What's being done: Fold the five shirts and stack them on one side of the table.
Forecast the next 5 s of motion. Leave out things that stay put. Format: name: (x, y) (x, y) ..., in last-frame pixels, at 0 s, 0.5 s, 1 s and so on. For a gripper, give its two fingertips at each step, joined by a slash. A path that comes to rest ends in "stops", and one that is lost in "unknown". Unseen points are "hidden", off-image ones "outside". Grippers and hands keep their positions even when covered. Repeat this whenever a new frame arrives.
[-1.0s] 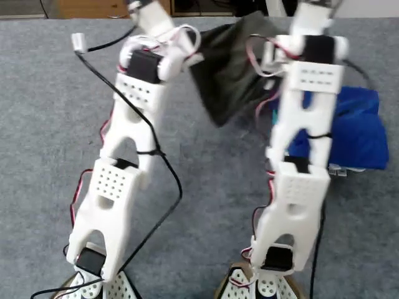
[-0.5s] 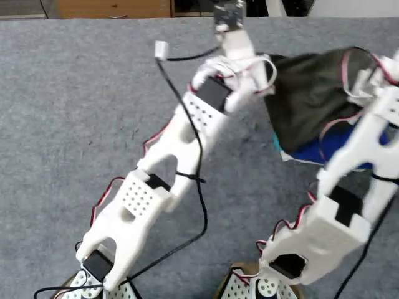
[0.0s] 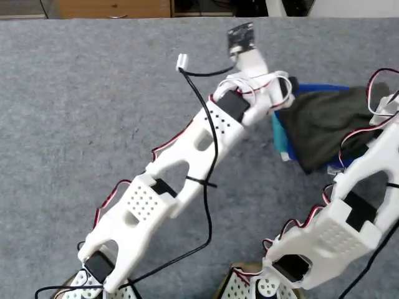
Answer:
left gripper: (294, 86)/(274, 101) (251, 64)/(229, 82) (165, 63)/(145, 78) (78, 62)/(61, 74) (85, 156)/(71, 161) (89, 189)/(76, 194) (95, 201)/(84, 206) (97, 212)/(85, 215) (97, 224)/(85, 227) (94, 224)/(84, 229) (94, 224)/(84, 229)
right gripper: (398, 117)/(393, 113) (398, 121)/(391, 113) (385, 136)/(369, 129) (372, 150)/(346, 146) (309, 197)/(289, 194) (297, 202)/(282, 201) (295, 211)/(284, 209) stops

